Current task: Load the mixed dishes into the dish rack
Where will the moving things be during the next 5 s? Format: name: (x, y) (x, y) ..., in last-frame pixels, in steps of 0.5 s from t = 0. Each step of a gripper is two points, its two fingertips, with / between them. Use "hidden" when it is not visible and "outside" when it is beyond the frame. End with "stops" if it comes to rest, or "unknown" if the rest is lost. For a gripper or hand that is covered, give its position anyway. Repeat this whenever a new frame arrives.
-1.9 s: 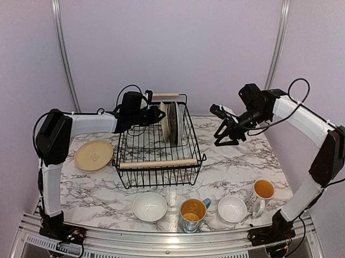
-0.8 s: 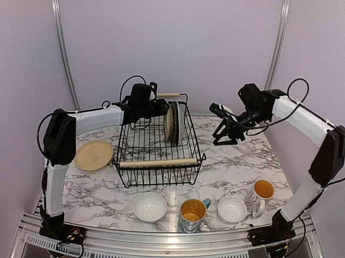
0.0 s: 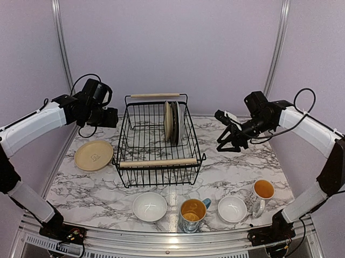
tan plate with emblem: (94, 155) (94, 155) (94, 155) (91, 157) (96, 143) (122, 99) (150, 103) (159, 111) (160, 114) (161, 117) (162, 120)
robot's left gripper: (104, 119)/(117, 120) (92, 152)/(104, 154) (99, 163)/(106, 165) (103, 165)/(108, 168) (101, 153)/(102, 154) (118, 79)/(118, 79) (156, 101)/(156, 101) (159, 102)/(159, 102) (158, 106)/(159, 106) (158, 112)/(159, 112) (161, 113)/(162, 112)
robot's right gripper: (218, 149)/(219, 141) (225, 146)/(228, 139) (225, 150)/(228, 143) (226, 149)/(229, 140) (226, 150)/(229, 142) (225, 152)/(228, 144) (224, 154)/(227, 147) (224, 156)/(227, 149) (223, 158)/(226, 151) stops

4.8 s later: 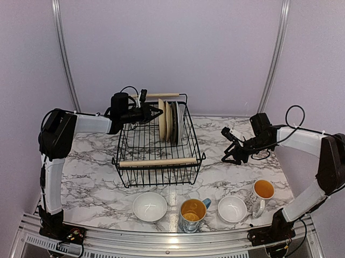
robot's left gripper: (161, 113)/(161, 112) (158, 113)/(161, 111) (150, 110)/(156, 107) (151, 110)/(159, 108) (158, 109)/(166, 107) (156, 90)/(166, 92) (164, 139)/(173, 147) (154, 200)/(159, 210) (153, 216)/(157, 224) (152, 221)/(154, 227) (154, 222)/(155, 225)

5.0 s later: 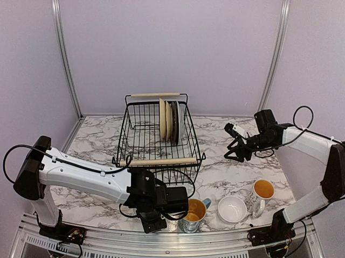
large white bowl: hidden hidden (177, 150) (172, 129) (175, 132) (177, 135) (179, 138) (179, 136) (175, 129) (174, 130) (172, 132)
robot's left gripper: (154, 222)/(155, 225) (157, 222)/(157, 223) (183, 161)/(184, 162) (170, 117)/(171, 117) (175, 123)/(175, 123) (179, 131)/(179, 131) (179, 133)/(180, 133) (174, 126)/(174, 126) (169, 121)/(169, 120) (169, 122)/(169, 121) (168, 124)/(167, 123)
robot's right gripper: (225, 156)/(229, 148) (225, 156)/(229, 148) (225, 155)/(229, 147) (226, 126)/(231, 117) (217, 140)/(219, 128) (218, 146)/(220, 134) (216, 145)/(218, 133) (195, 132)/(197, 122) (189, 135)/(188, 126) (185, 132)/(185, 123) (182, 132)/(182, 127)

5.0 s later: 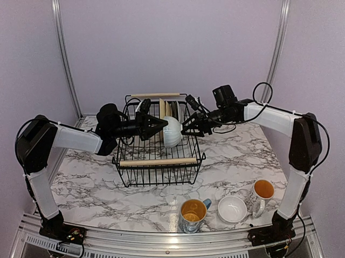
large white bowl: (172, 132) (170, 143) (172, 149) (174, 155) (174, 156) (174, 156) (174, 156) (173, 155) (165, 154) (157, 152) (156, 143)
robot's left gripper: (168, 125)/(167, 124) (160, 140)/(162, 136) (150, 141)/(155, 138) (156, 130)/(162, 130) (172, 149)/(178, 153) (176, 153)/(181, 159) (179, 163)/(182, 168) (179, 164)/(179, 165) (173, 153)/(173, 153) (159, 152)/(160, 152) (154, 131)/(154, 130)
robot's right gripper: (182, 133)/(182, 128) (178, 138)/(179, 134) (166, 151)/(166, 147) (174, 145)/(175, 139) (204, 126)/(207, 119) (205, 133)/(209, 126) (205, 133)/(208, 126) (204, 134)/(208, 127) (203, 132)/(206, 125) (191, 139)/(193, 130) (173, 145)/(177, 136)

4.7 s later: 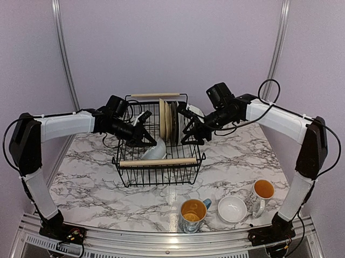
large white bowl: (154, 151) (158, 139) (161, 128) (159, 127) (158, 127) (157, 126) (161, 137) (170, 157) (176, 170) stops
robot's left gripper: (156, 145)/(156, 145) (154, 120)/(154, 120) (153, 119)/(153, 119) (152, 119)/(152, 119) (151, 118)/(151, 117) (151, 117)/(151, 117) (151, 129)/(151, 129) (144, 143)/(146, 142) (138, 139)/(141, 137) (137, 114)/(143, 114) (164, 113)/(173, 119)
robot's right gripper: (183, 142)/(185, 133) (171, 146)/(174, 137) (167, 144)/(170, 135) (168, 139)/(171, 130) (166, 136)/(169, 129) (167, 133)/(169, 128) (171, 140)/(173, 135) (170, 149)/(172, 146) (169, 155)/(171, 151) (171, 142)/(173, 135) (214, 145)/(216, 136)

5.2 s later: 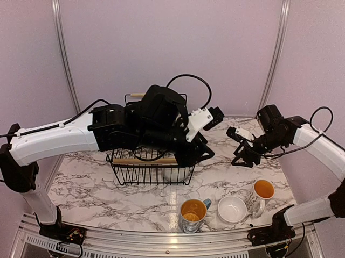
small white bowl: (232, 209) (232, 209) hidden hidden hidden hidden hidden hidden (144, 123) (150, 132) (152, 141)
robot's left gripper: (206, 143)/(213, 155) (235, 196)/(237, 209) (231, 215)/(231, 225) (227, 219)/(227, 225) (225, 222)/(225, 225) (225, 224)/(225, 225) (241, 214)/(241, 216) (194, 134)/(195, 135) (145, 118)/(145, 117) (151, 127)/(152, 126) (152, 133)/(153, 132)
robot's right gripper: (232, 163)/(235, 154) (238, 161)/(243, 154) (235, 160)/(240, 154) (234, 159)/(240, 152) (234, 158)/(240, 151) (234, 158)/(241, 151) (239, 147)/(245, 140) (235, 115)/(242, 108) (225, 123)/(231, 116) (225, 125)/(231, 118) (223, 126)/(228, 118)

